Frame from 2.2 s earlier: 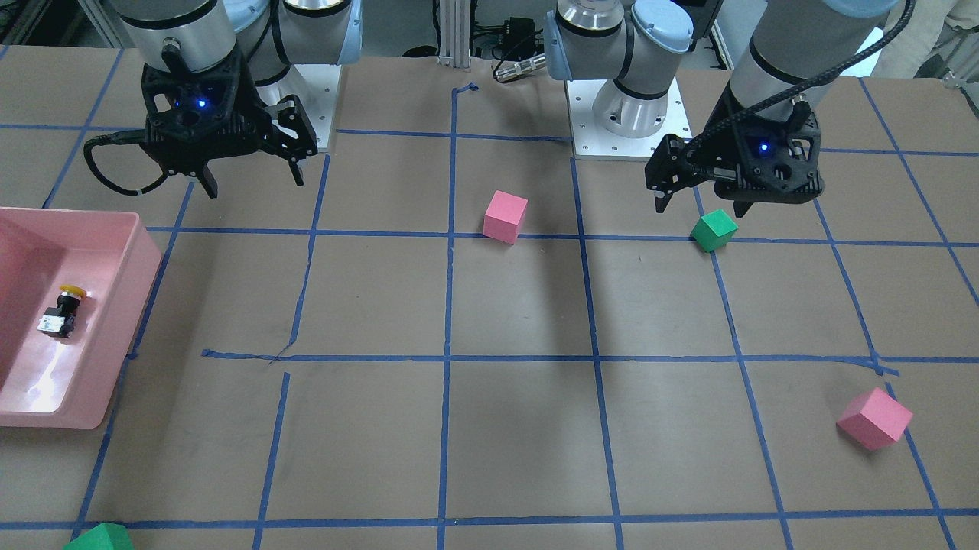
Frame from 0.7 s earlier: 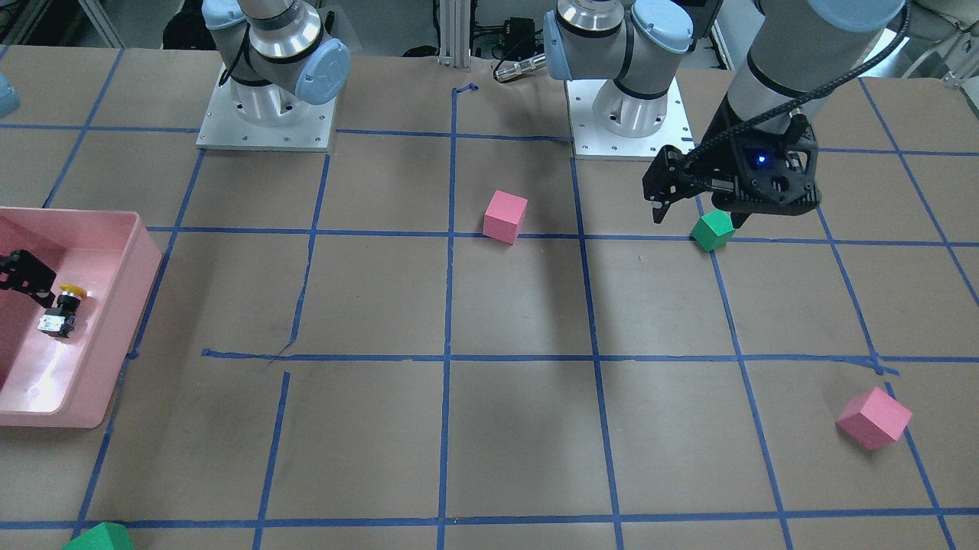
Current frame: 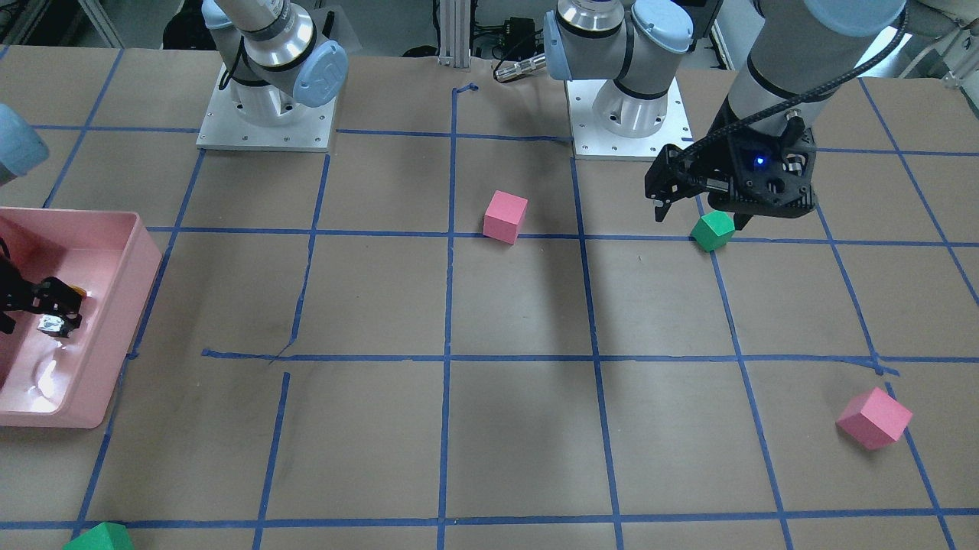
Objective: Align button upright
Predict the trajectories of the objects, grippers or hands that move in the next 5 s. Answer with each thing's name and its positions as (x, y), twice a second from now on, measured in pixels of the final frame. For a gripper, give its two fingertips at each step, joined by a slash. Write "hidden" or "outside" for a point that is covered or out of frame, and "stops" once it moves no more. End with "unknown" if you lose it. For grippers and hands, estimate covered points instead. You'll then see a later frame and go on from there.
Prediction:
black push button with yellow cap: (61, 312) (61, 312) (61, 312) (61, 312) (61, 312) (57, 313) (44, 318) (31, 322) (58, 336) (96, 350) hidden
robot's right gripper: (77, 324)/(16, 328) (84, 326)/(24, 331) (87, 323)/(28, 328) (88, 322)/(30, 323) (93, 318)/(36, 316) (90, 317)/(43, 315) (79, 318)/(54, 317) (57, 326)/(31, 325) (41, 332)/(13, 330) (138, 352)/(109, 352) (338, 346)/(311, 350)

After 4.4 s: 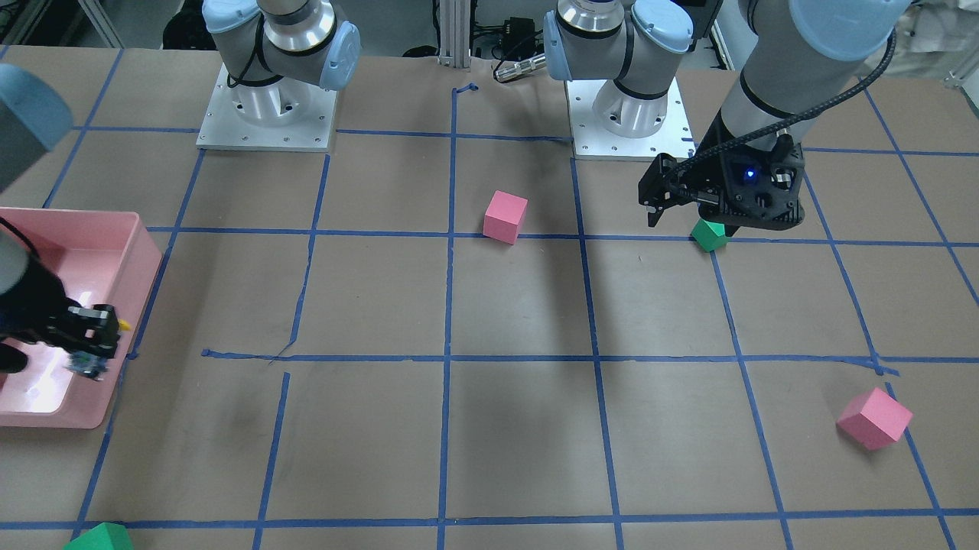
black push button with yellow cap: (96, 350) hidden hidden hidden hidden hidden (457, 339) stops
robot's left gripper: (720, 232)/(652, 224) (719, 234)/(651, 225) (718, 235)/(650, 225) (716, 235)/(648, 225) (715, 234)/(647, 224) (714, 234)/(646, 225) (711, 235)/(645, 227) (710, 237)/(644, 229) (701, 246)/(636, 237) (684, 273)/(620, 262) (655, 281)/(593, 278)
robot's right gripper: (101, 348)/(72, 348) (288, 348)/(259, 351) (440, 331)/(416, 339) (474, 334)/(452, 342) (471, 336)/(449, 343) (471, 333)/(447, 342) (477, 327)/(443, 340) (435, 301)/(375, 317) (352, 243)/(282, 252) (290, 207)/(214, 212) (267, 196)/(186, 196)

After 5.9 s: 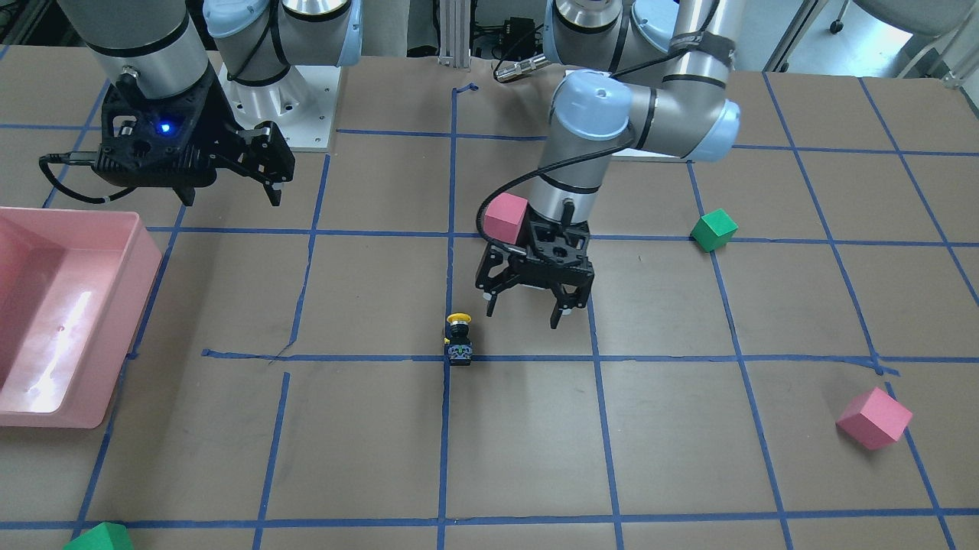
black push button with yellow cap: (457, 339) (457, 339) (458, 339) (460, 341) (462, 342) (460, 337) (458, 332) (453, 328) (444, 327) stops
robot's left gripper: (548, 325)/(490, 314) (512, 327)/(457, 319) (490, 333)/(438, 328) (478, 340)/(443, 337) (470, 339)/(448, 338) (459, 328)/(439, 333) (464, 321)/(450, 334) (443, 313)/(435, 331) (437, 311)/(430, 330) (439, 314)/(432, 335) (472, 317)/(456, 363)

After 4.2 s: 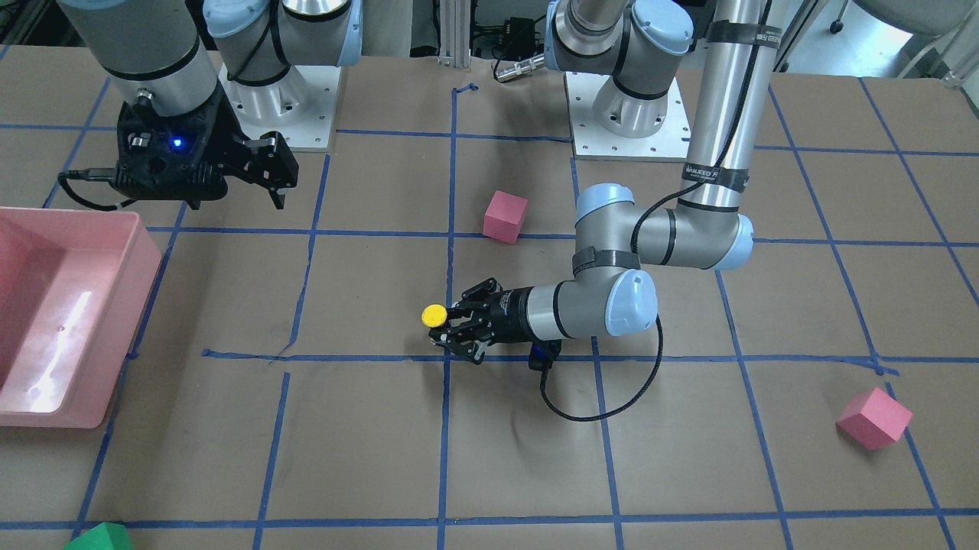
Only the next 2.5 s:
robot's left gripper: (437, 314)/(431, 332) (446, 311)/(434, 342) (495, 327)/(479, 374) (592, 325)/(551, 356) (669, 291)/(603, 296) (725, 256)/(652, 256)

